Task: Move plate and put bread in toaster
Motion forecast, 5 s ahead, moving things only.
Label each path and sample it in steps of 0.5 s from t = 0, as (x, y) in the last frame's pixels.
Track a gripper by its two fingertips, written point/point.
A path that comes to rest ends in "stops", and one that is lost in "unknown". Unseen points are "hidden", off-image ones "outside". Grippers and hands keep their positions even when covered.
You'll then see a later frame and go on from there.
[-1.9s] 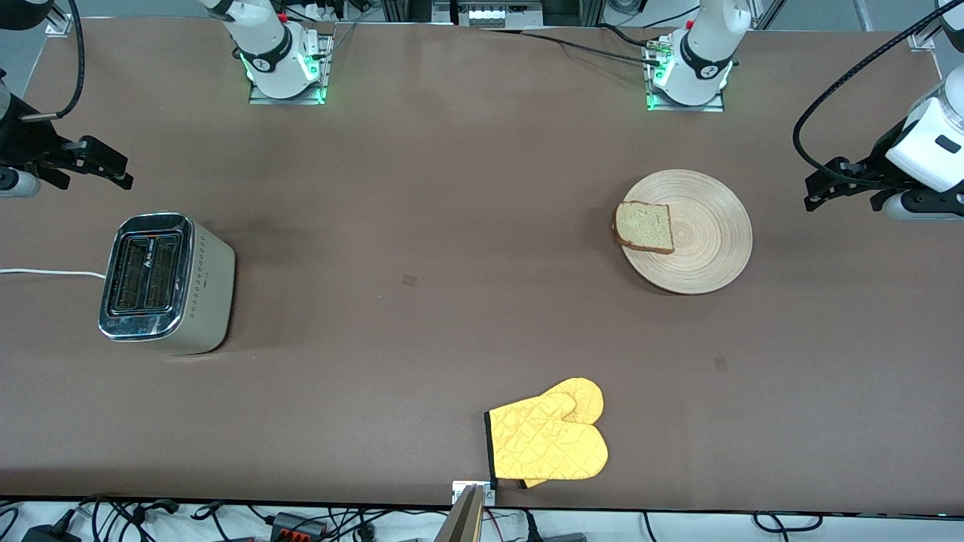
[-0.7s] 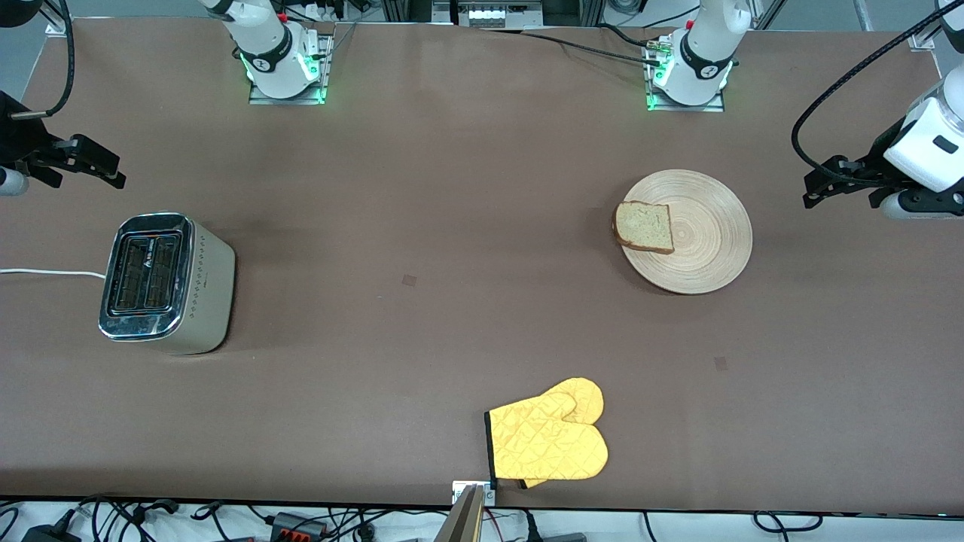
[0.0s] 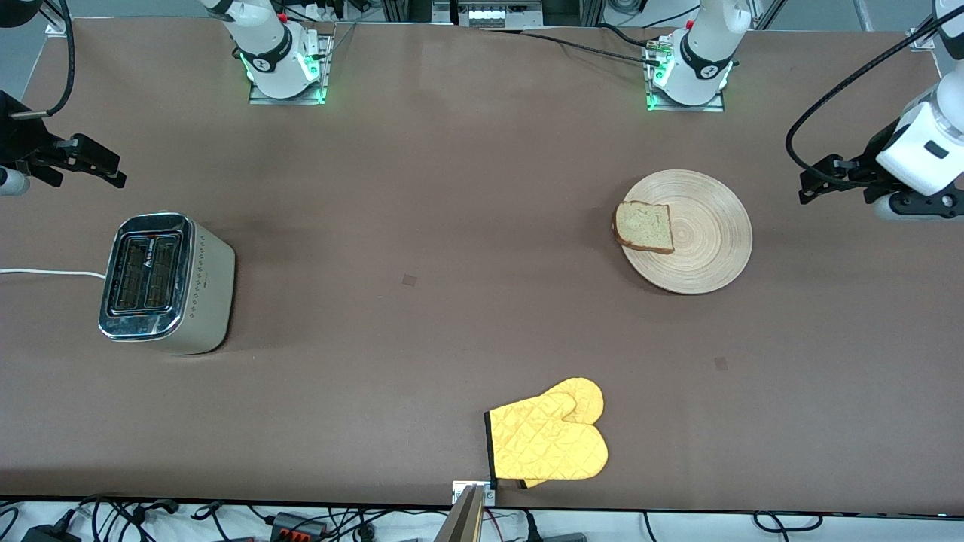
round wooden plate: (687, 232) (687, 232) (687, 232) (687, 232) (687, 232) (687, 232) (687, 232) (688, 233) (691, 238) (694, 242) (629, 241)
slice of bread: (645, 227) (645, 227) (645, 227) (645, 227) (645, 227) (645, 227) (645, 227) (646, 231) (649, 240) (652, 248) (586, 244)
robot's left gripper: (803, 199)/(862, 199) (800, 188)/(856, 186) (839, 230)/(889, 224) (840, 243)/(871, 237) (802, 242)/(811, 244) (768, 238)/(771, 247) (745, 234)/(745, 244) (733, 234)/(733, 240) (732, 238)/(732, 239) (743, 248)/(743, 249) (724, 247)/(723, 249)
robot's right gripper: (63, 182)/(120, 183) (69, 187)/(125, 188) (67, 188)/(123, 189) (67, 188)/(123, 189) (66, 188)/(122, 189) (66, 188)/(122, 189) (66, 188)/(123, 189) (72, 191)/(128, 192) (75, 192)/(130, 193) (83, 197)/(138, 197) (126, 213)/(179, 209)

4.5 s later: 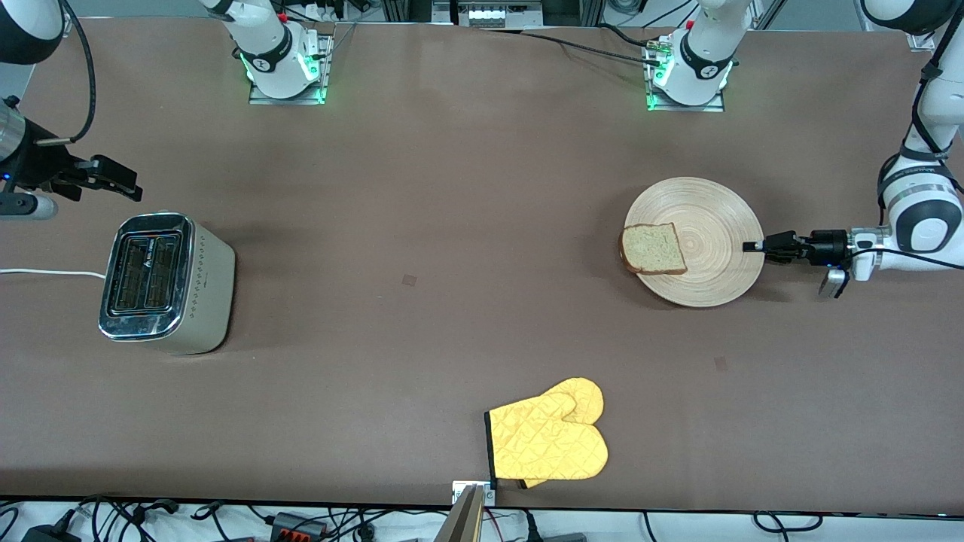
round wooden plate: (694, 242) (630, 241) (565, 239) (504, 236) (484, 237) stops
slice of bread: (652, 248) (587, 244) (522, 239) (461, 236) (442, 237) stops
robot's left gripper: (743, 248)/(743, 249) (724, 247)/(724, 249) (636, 260)/(636, 262) (548, 252)/(549, 254) (530, 251)/(531, 252) (529, 249)/(536, 257) (572, 244)/(581, 263) (627, 229)/(647, 253) (662, 231)/(700, 248) (695, 239)/(744, 254) (780, 226)/(842, 229)
robot's right gripper: (82, 196)/(137, 197) (125, 212)/(178, 208) (203, 249)/(251, 246) (232, 255)/(276, 253) (233, 256)/(277, 254) (253, 257)/(294, 256) (306, 262)/(343, 262) (352, 251)/(385, 252) (384, 246)/(417, 247) (392, 240)/(424, 240) (397, 240)/(422, 240)

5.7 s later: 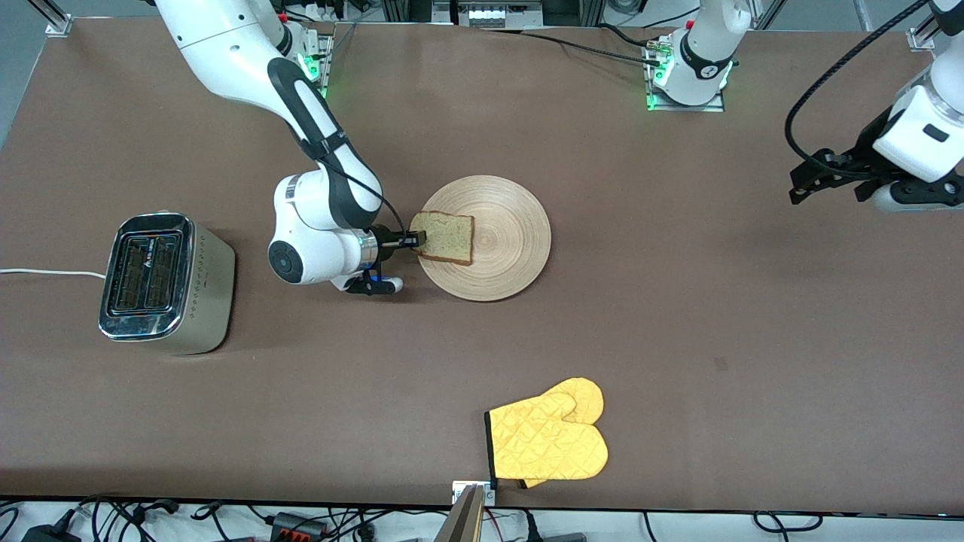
slice of bread: (441, 238) (429, 241) (383, 248) (248, 269) (165, 268) (121, 245) (127, 248) (134, 251) (134, 256) (135, 259) (138, 264)
robot's right gripper: (404, 235)/(423, 235) (412, 239)/(415, 238) (360, 236)/(363, 236) (217, 252)/(221, 253) (134, 244)/(139, 245) (89, 228)/(94, 228) (102, 233)/(107, 233) (111, 235)/(116, 235) (107, 249)/(111, 249) (113, 259)/(117, 259) (111, 261)/(115, 261)

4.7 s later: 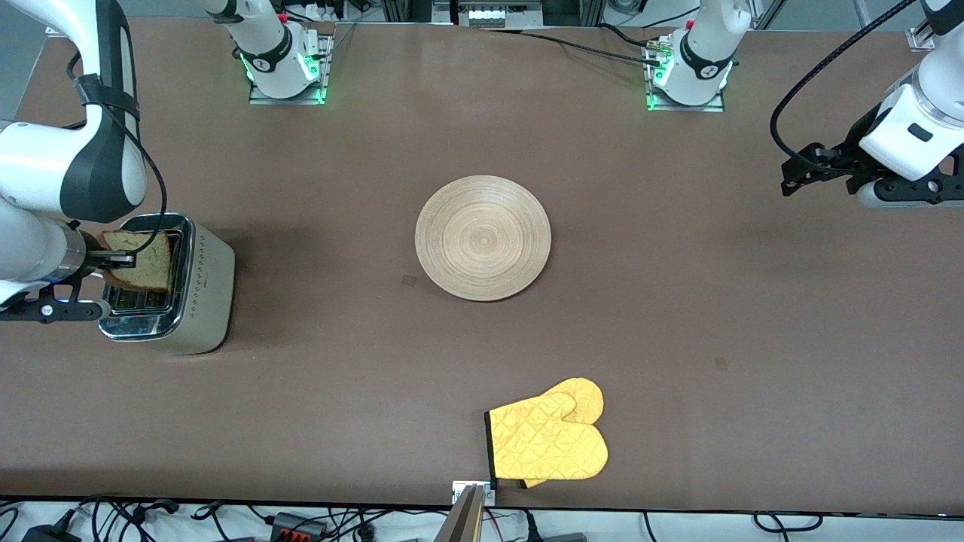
robot's right gripper: (110, 261)/(115, 261) (109, 257)/(114, 257) (111, 252)/(116, 253) (123, 250)/(128, 250) (123, 250)/(144, 251) (90, 246)/(146, 249) (76, 237)/(133, 240) (73, 239)/(131, 241) (71, 241)/(126, 246) (48, 247)/(106, 251) (54, 233)/(112, 235)

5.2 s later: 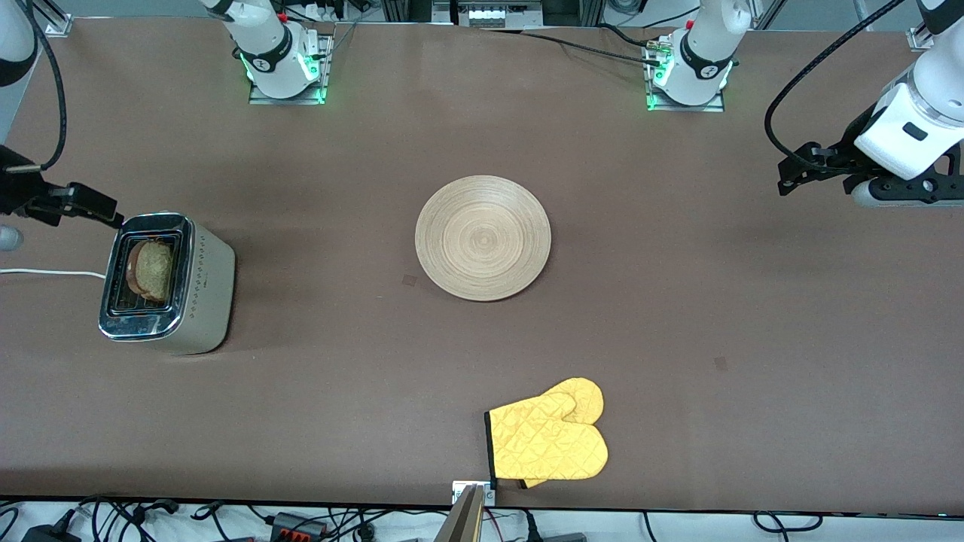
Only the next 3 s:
robot's right gripper: (61, 219)/(118, 222) (66, 192)/(123, 195) stops

